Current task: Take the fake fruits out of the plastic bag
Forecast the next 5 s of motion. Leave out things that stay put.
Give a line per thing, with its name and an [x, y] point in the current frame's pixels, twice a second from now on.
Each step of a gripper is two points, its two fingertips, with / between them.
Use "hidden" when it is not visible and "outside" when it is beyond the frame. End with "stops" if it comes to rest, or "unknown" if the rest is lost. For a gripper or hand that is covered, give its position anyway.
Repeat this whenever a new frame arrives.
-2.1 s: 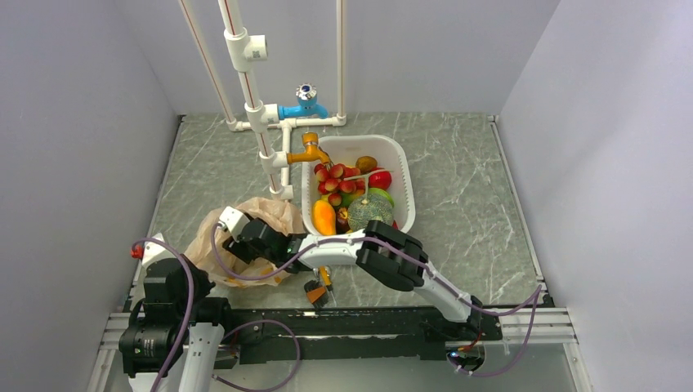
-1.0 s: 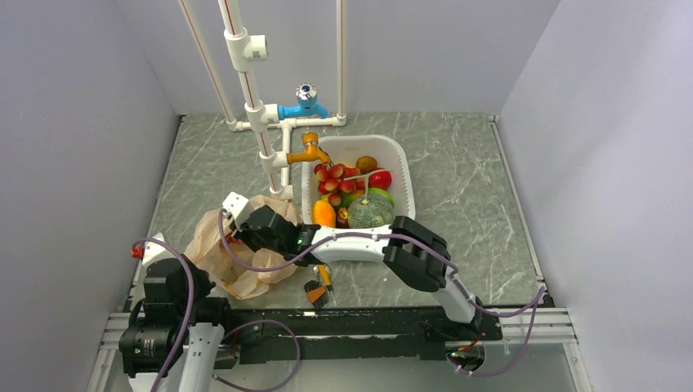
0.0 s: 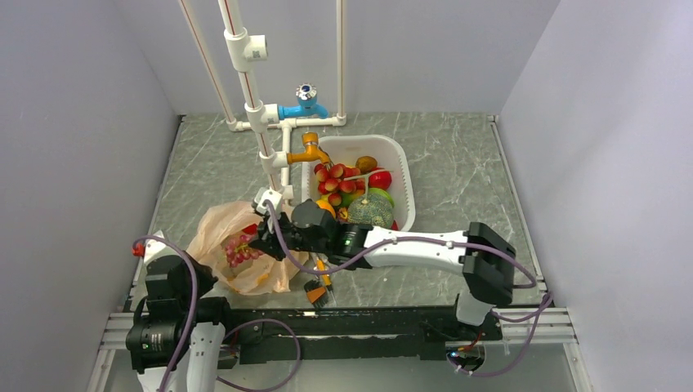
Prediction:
translucent orange plastic bag: [248, 247] [249, 246] [249, 246] [249, 246] [249, 246] [248, 246] [247, 246] [245, 242] [244, 238] [244, 235] [245, 232]
bunch of red grapes: [241, 251] [284, 218] [334, 186] [335, 196] stops
robot's right gripper: [249, 243]/[250, 242] [300, 212]/[301, 211] [338, 186]/[338, 186] [329, 194]/[343, 188] [287, 225]/[307, 203] [237, 268]/[252, 245] [225, 253]/[250, 232] [230, 242]/[256, 221] [231, 232]/[255, 212] [230, 219]/[249, 203] [238, 221]/[254, 205]

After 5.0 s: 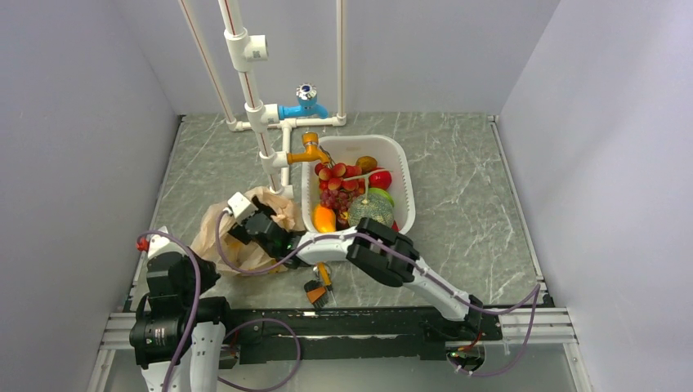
translucent orange plastic bag: [245, 232] [247, 234] [249, 235] [244, 234] [218, 226] [215, 209] [214, 212] [213, 214] [212, 215] [212, 215] [205, 214]
round red fruit: hidden [239, 246] [258, 239] [302, 207] [324, 198] [338, 199] [336, 206] stops
robot's left gripper: [212, 263]/[212, 263] [212, 263]/[212, 263] [212, 263]/[212, 263] [212, 263]/[212, 263] [181, 189]/[181, 189] [196, 170]/[197, 170] [179, 193]/[214, 184] [178, 188]/[213, 180] [183, 187]/[218, 181] [176, 185]/[216, 180] [144, 199]/[185, 199]
robot's right gripper: [238, 223]/[255, 206] [230, 251]/[244, 231] [246, 249]/[258, 227] [294, 213]/[313, 196] [314, 203]/[334, 186] [327, 202]/[349, 187] [324, 205]/[345, 191] [322, 210]/[346, 195] [326, 210]/[354, 191] [372, 187]/[407, 172] [416, 180]/[454, 169]

